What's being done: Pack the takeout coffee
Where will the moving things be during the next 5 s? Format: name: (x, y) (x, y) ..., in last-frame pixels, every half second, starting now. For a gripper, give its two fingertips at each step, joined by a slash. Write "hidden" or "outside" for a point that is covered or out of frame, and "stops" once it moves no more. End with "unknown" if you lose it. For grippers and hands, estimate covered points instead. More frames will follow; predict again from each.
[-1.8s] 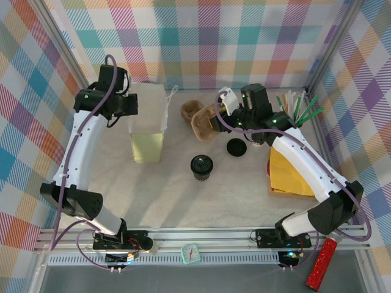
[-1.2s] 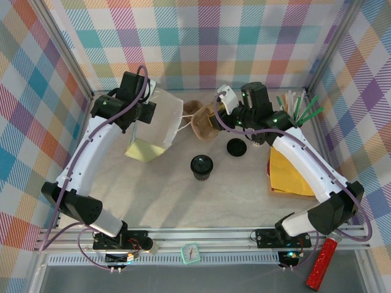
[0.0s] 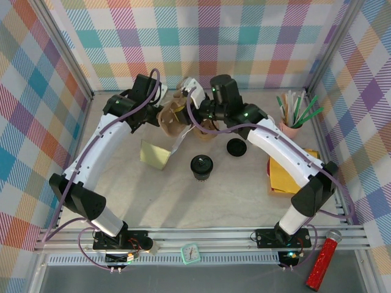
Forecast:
paper bag with handles: (161, 135) (161, 136) (160, 137) (162, 137) (166, 136) (170, 136) (169, 136) (167, 136) (167, 136) (170, 136) (171, 136)
brown pulp cup carrier: (176, 112) (179, 124) (180, 125) (179, 125) (175, 121) (172, 121) (172, 120) (175, 114) (175, 114) (174, 123) (174, 125)
robot's left gripper: (156, 112)/(156, 113) (154, 112)/(158, 113) (147, 106)/(157, 109) (154, 90)/(157, 90) (161, 91)/(161, 91) (162, 93)/(162, 93) (162, 94)/(162, 94) stops
robot's right gripper: (175, 112)/(180, 104) (176, 127)/(181, 120) (176, 129)/(182, 122) (176, 130)/(182, 123) (174, 122)/(179, 115) (170, 122)/(175, 114) (171, 122)/(176, 114) (176, 117)/(181, 108) (175, 119)/(180, 110) (173, 127)/(177, 119) (174, 128)/(179, 120)

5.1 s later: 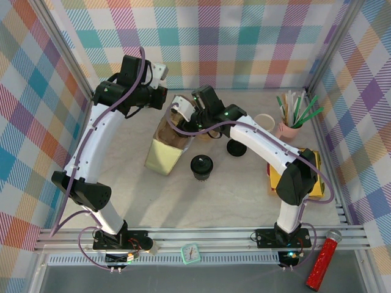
paper bag with handles: (171, 136) (170, 137) (169, 136) (167, 135) (164, 136) (164, 138) (164, 140) (162, 142) (161, 144) stops
brown pulp cup carrier: (174, 126) (173, 127) (173, 129) (171, 132) (168, 136) (167, 137) (166, 138) (163, 141) (161, 143) (160, 144) (159, 145)
robot's left gripper: (164, 95)/(164, 95) (163, 96)/(164, 96) (163, 96)/(163, 96) (163, 97)/(164, 97) (159, 100)/(159, 100) (150, 99)/(150, 99) (149, 100)/(150, 100) (144, 104)/(149, 104) stops
robot's right gripper: (174, 129)/(179, 121) (174, 133)/(178, 125) (174, 137)/(179, 129) (174, 136)/(179, 129) (169, 140)/(174, 133) (168, 140)/(173, 132) (169, 141)/(174, 133) (169, 144)/(173, 135) (168, 145)/(172, 136) (164, 145)/(169, 136) (161, 150)/(170, 131)

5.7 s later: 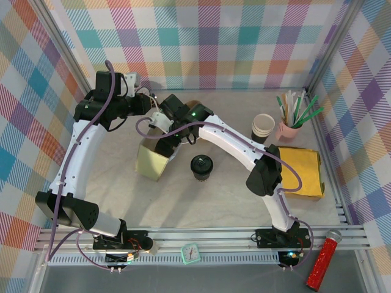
paper bag with handles: (158, 145) (156, 143) (155, 141) (150, 140) (148, 140) (149, 140) (151, 141) (158, 142) stops
robot's left gripper: (145, 103)/(149, 103) (144, 103)/(148, 102) (143, 104)/(146, 103) (141, 104)/(144, 104) (126, 107)/(141, 104) (129, 126)/(137, 125) (133, 133)/(140, 130) (129, 131)/(141, 125) (128, 117)/(142, 112) (138, 124)/(153, 120) (138, 124)/(153, 120)
robot's right gripper: (161, 149)/(171, 130) (161, 143)/(172, 124) (161, 133)/(176, 114) (178, 114)/(199, 107) (157, 132)/(175, 130) (155, 129)/(167, 129) (164, 129)/(167, 129) (171, 126)/(172, 126) stops

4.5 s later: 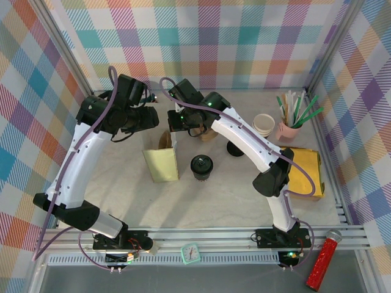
brown pulp cup carrier: (164, 147) (164, 147) (164, 147) (165, 147) hidden (153, 148) (158, 148) (161, 148) (159, 149) stops
robot's left gripper: (138, 124)/(153, 120) (138, 124)/(153, 120) (123, 123)/(142, 120) (130, 140)/(140, 137) (129, 143)/(130, 142) (130, 141)/(131, 141) (130, 138)/(130, 138) stops
robot's right gripper: (172, 125)/(173, 125) (172, 125)/(173, 125) (172, 125)/(173, 125) (172, 125)/(173, 125) (159, 125)/(159, 125) (159, 126)/(159, 126) (164, 125)/(165, 125) (164, 122)/(164, 122) (167, 127)/(168, 127) stops

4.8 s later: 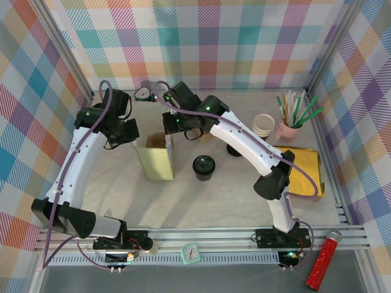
robot's left gripper: (130, 137)/(130, 137) (129, 137)/(135, 135) (117, 129)/(136, 124) (132, 124)/(151, 121) (133, 124)/(150, 122) (133, 125)/(150, 123) (131, 124)/(152, 122) (132, 127)/(158, 123) (126, 130)/(152, 125) (123, 135)/(149, 129) (123, 135)/(149, 129)
robot's right gripper: (168, 125)/(169, 124) (167, 129)/(175, 128) (159, 126)/(182, 121) (168, 130)/(191, 124) (173, 129)/(196, 124) (174, 129)/(198, 124) (178, 127)/(202, 124) (200, 137)/(223, 136) (199, 160)/(221, 154) (197, 168)/(216, 161) (197, 169)/(215, 162)

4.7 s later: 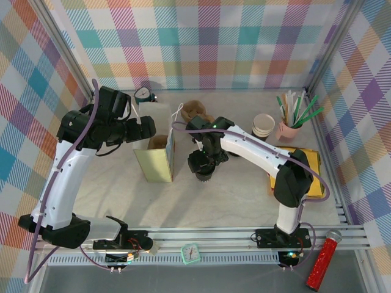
paper bag with handles: (154, 142) (154, 142) (154, 142) (154, 142) (154, 142) (154, 142) (154, 142) (154, 142) (157, 141) (166, 139) (168, 140)
black lidded coffee cup: (204, 168) (204, 168) (204, 168) (204, 168) (204, 169) (205, 167) (207, 156) (209, 146) (210, 136) (217, 132) (221, 129)
robot's left gripper: (123, 135)/(149, 129) (123, 135)/(149, 129) (123, 135)/(149, 129) (123, 135)/(149, 129) (123, 135)/(149, 129) (123, 135)/(149, 129) (111, 122)/(138, 112) (111, 121)/(135, 113) (132, 110)/(133, 110) (151, 106)/(151, 106) (162, 107)/(163, 106)
robot's right gripper: (197, 169)/(215, 162) (197, 169)/(213, 162) (197, 169)/(212, 162) (197, 170)/(213, 163) (197, 170)/(212, 163) (198, 169)/(213, 163) (203, 159)/(218, 152) (204, 148)/(220, 142) (204, 137)/(221, 130) (212, 135)/(229, 127) (219, 133)/(237, 126)

